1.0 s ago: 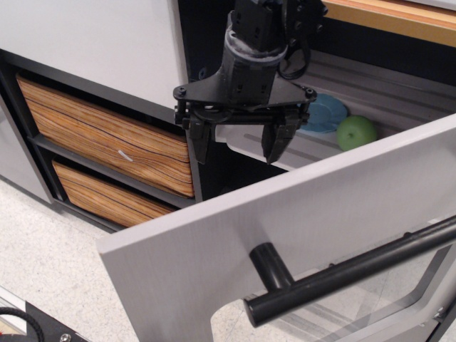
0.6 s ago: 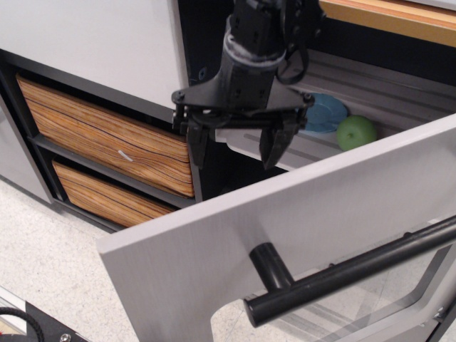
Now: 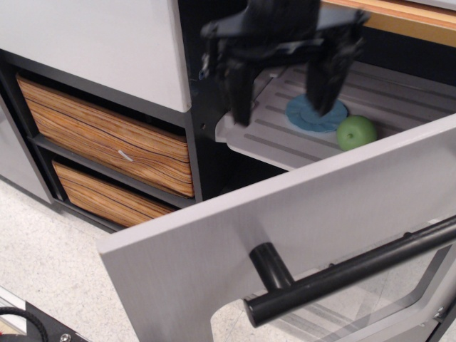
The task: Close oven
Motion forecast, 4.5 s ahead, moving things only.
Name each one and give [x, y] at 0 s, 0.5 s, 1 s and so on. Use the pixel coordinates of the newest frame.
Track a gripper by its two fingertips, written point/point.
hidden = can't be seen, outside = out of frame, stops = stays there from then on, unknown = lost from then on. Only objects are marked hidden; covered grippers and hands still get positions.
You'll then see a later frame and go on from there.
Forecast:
gray oven door with window and black handle: [317, 262] [317, 262] [317, 262] [309, 246] [296, 219] [298, 206] [299, 192] [306, 174] [317, 152] [323, 148]
black two-finger gripper: [243, 125]/[321, 115] [301, 112]/[402, 93] [347, 195]/[448, 171] [336, 216]/[432, 190] [307, 187]/[402, 162] [315, 234]/[404, 218] [324, 280]/[405, 274] [331, 281]/[407, 277] [336, 252]/[408, 244] [338, 244]/[408, 234]

